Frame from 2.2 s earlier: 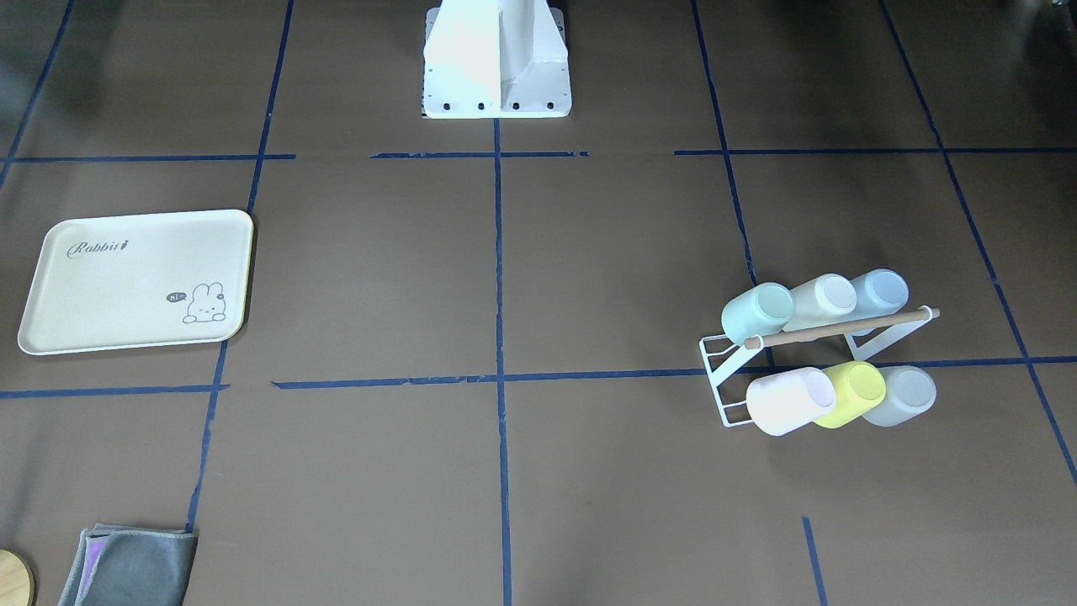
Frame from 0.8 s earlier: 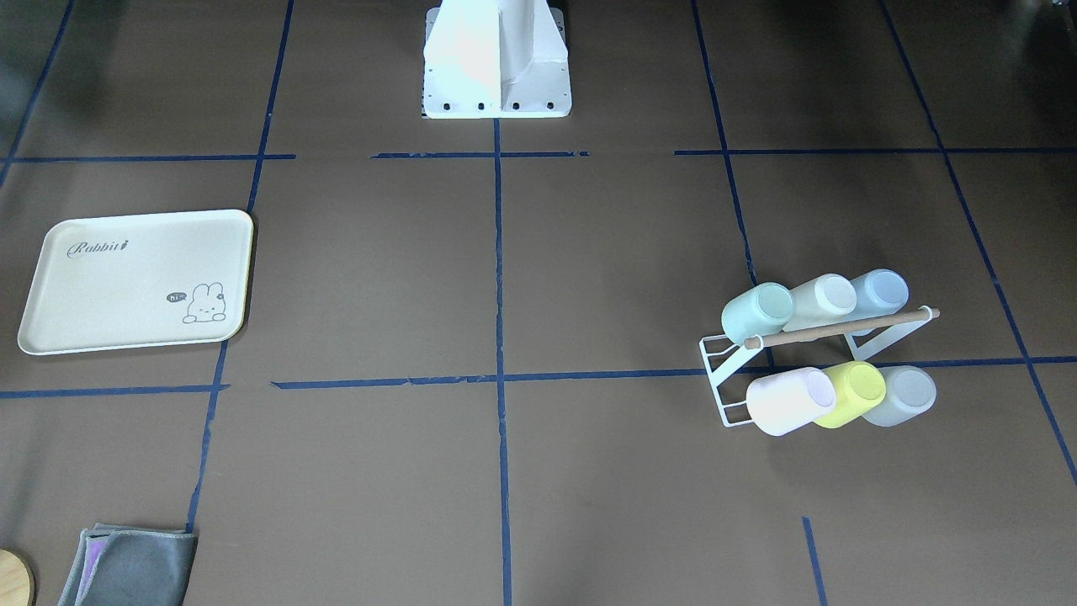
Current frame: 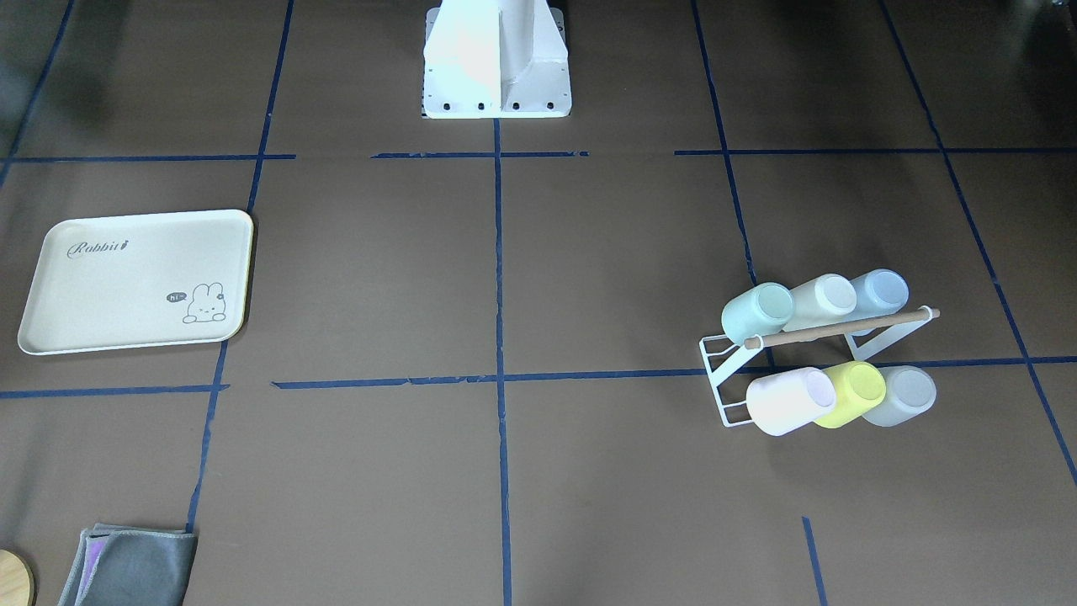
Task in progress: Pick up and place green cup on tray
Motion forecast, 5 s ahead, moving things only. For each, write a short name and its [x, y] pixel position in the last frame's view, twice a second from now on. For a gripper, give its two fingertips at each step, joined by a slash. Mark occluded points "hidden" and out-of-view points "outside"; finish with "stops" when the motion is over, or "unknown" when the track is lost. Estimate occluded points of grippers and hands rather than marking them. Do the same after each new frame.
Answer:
white rabbit tray: [140, 281] [140, 281] [140, 281] [140, 281] [140, 281] [140, 281] [140, 281] [151, 278] [171, 272] [191, 265] [311, 273]
robot's right gripper: outside outside [12, 276]/outside [47, 271]/outside [60, 272]/[3, 278] [62, 275]/[14, 280] [49, 277]/[32, 279] [45, 276]/[42, 276] [53, 271]/[51, 271] [78, 256]/[75, 257] [190, 265]/[188, 265]

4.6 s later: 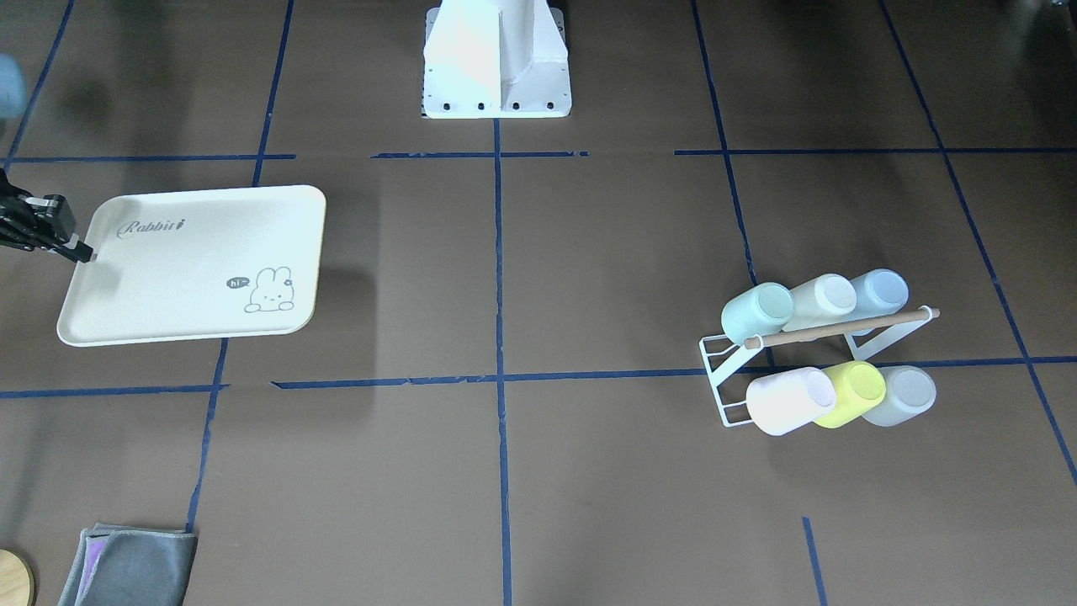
white rabbit tray: [195, 264] [339, 275] [430, 272] [488, 258] [492, 261] stops
robot's left gripper: outside outside outside outside outside outside outside outside outside/[988, 171] [958, 169]/[884, 148] [872, 198]/[838, 170]
robot's right gripper: [88, 257]/[85, 258] [227, 266]/[224, 266] [363, 253]/[361, 253] [393, 243]/[391, 243] [401, 241]/[392, 242] [411, 239]/[368, 246] [378, 236]/[321, 239] [314, 233]/[250, 234] [236, 242]/[167, 244] [151, 252]/[77, 257] [91, 263]/[16, 270]

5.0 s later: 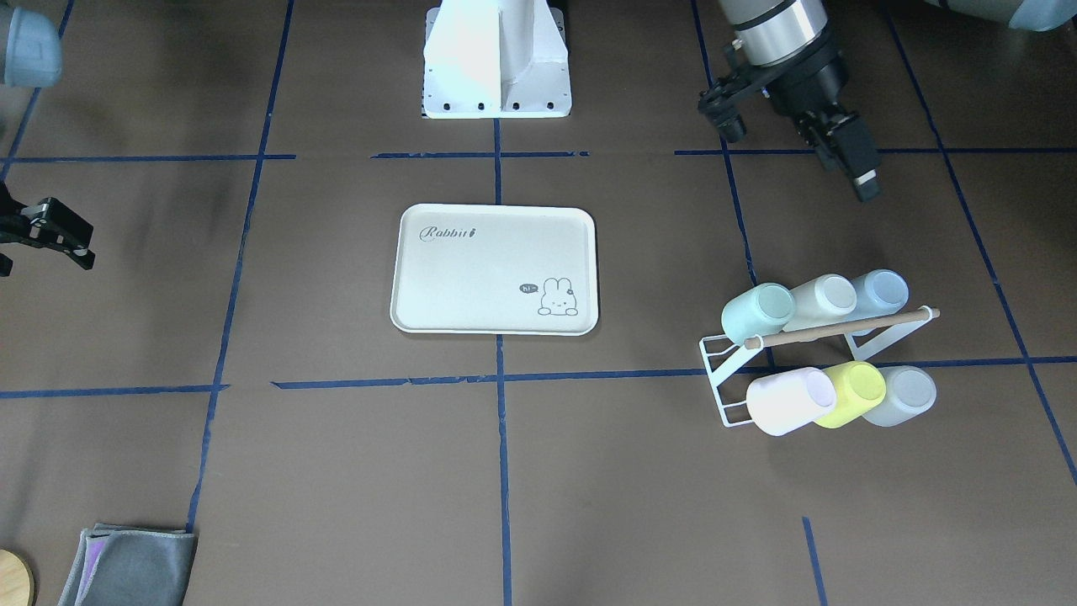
robot's left gripper: [870, 199]/[838, 171] [811, 245]/[819, 208] [755, 273]/[786, 232] [742, 290]/[778, 247] [738, 304]/[777, 261] [733, 316]/[773, 273] [730, 330]/[770, 288] [739, 339]/[778, 297] [743, 344]/[782, 301] [745, 344]/[782, 303] [755, 342]/[782, 312]
robot's right gripper: [90, 263]/[14, 271] [68, 272]/outside stops

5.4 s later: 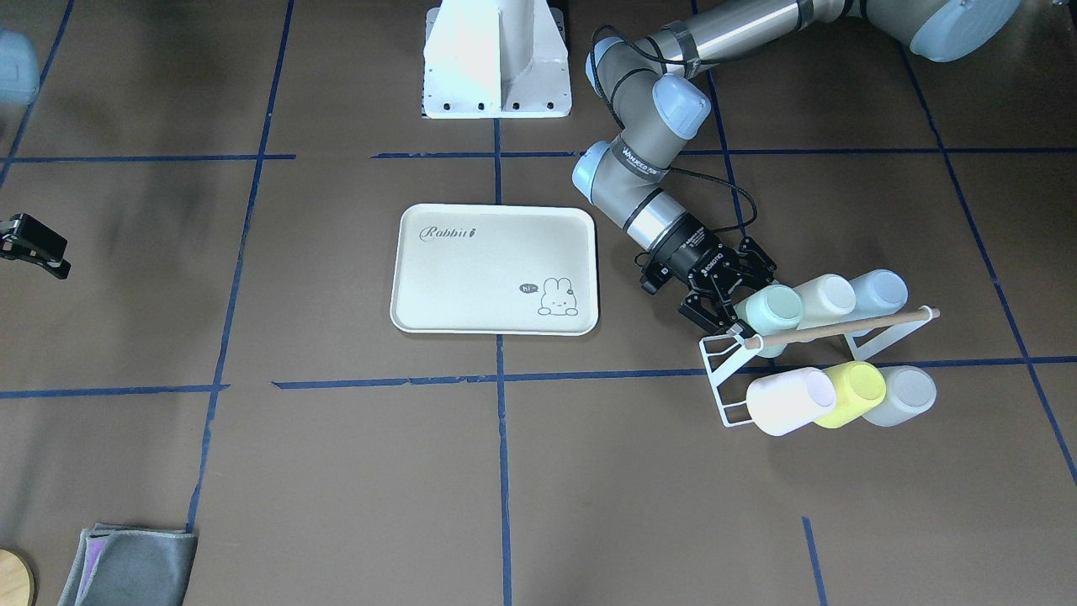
green cup: [767, 316] [779, 307] [791, 296] [793, 263] [795, 229] [753, 215] [673, 217] [594, 219] [545, 229] [531, 247] [519, 251]
robot's left gripper: [762, 343]/[789, 312] [770, 332]/[798, 301] [786, 323]/[813, 290] [796, 292]/[825, 260] [807, 249]/[830, 224] [767, 223]/[761, 210] [688, 218]/[660, 203] [612, 222]/[577, 204] [558, 252]/[522, 228] [540, 267]/[506, 239] [528, 266]/[496, 240]

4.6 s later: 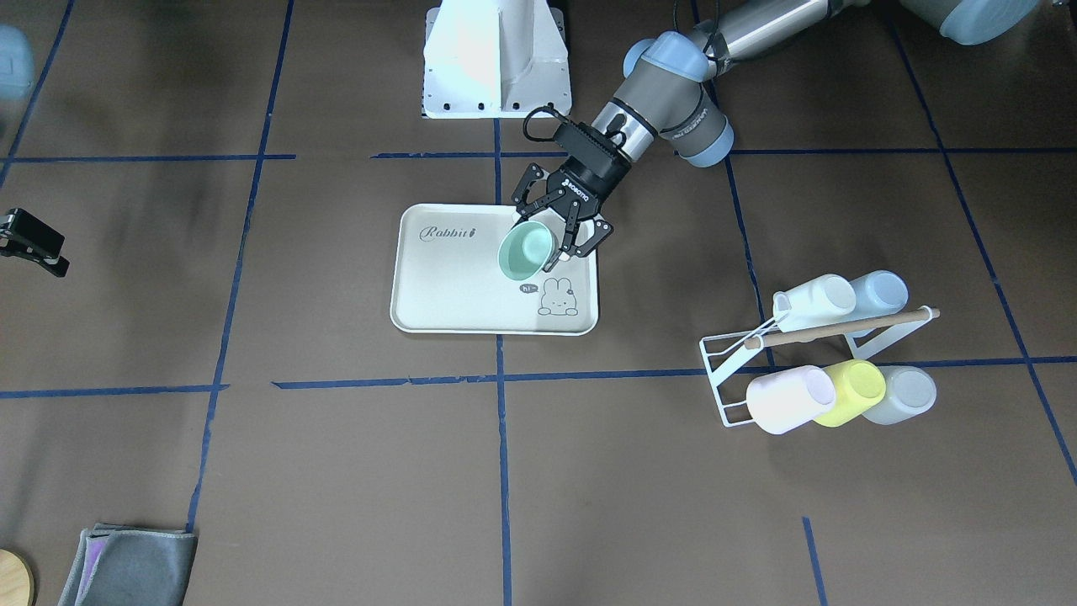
green cup: [528, 251] [517, 251] [505, 251] [496, 251] [493, 252] [490, 253] [492, 253] [495, 254] [493, 259] [491, 263] [489, 266]
robot's left gripper: [540, 270]/[507, 242] [525, 266]/[494, 239] [516, 270]/[484, 244] [506, 272]/[474, 246] [501, 272]/[469, 245] [502, 273]/[467, 244] [504, 276]/[469, 247] [507, 277]/[469, 246] stops

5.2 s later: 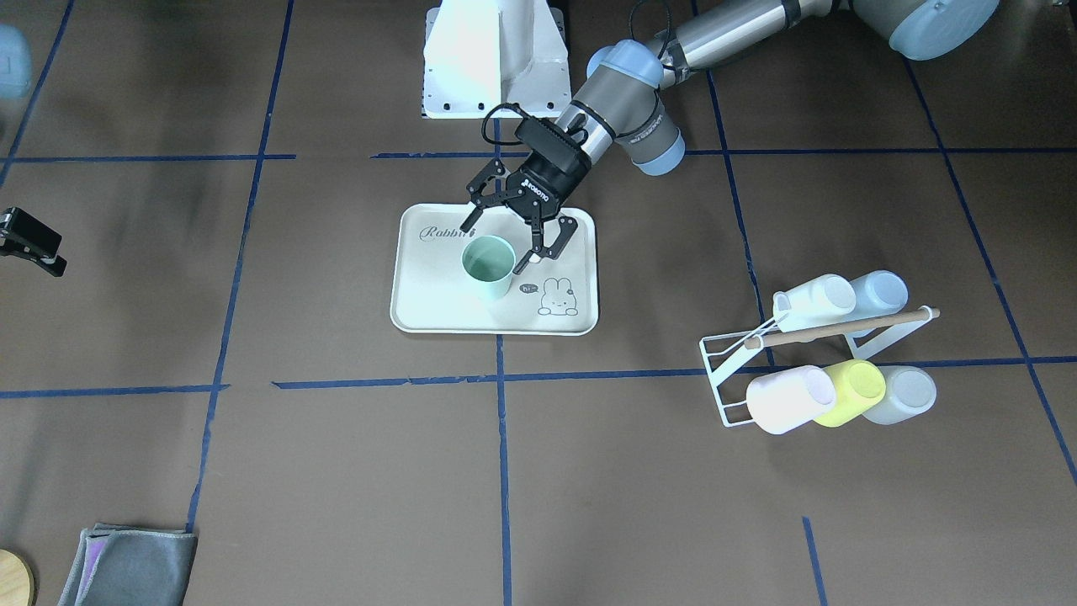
robot's left gripper: [509, 273]/[460, 233] [513, 242]/[456, 196] [693, 288]/[617, 237] [1005, 298]/[911, 254] outside outside outside outside outside outside outside
robot's right gripper: [61, 270]/outside [59, 270]/outside [50, 273]/outside [38, 275]/outside [16, 277]/outside outside outside outside outside outside outside

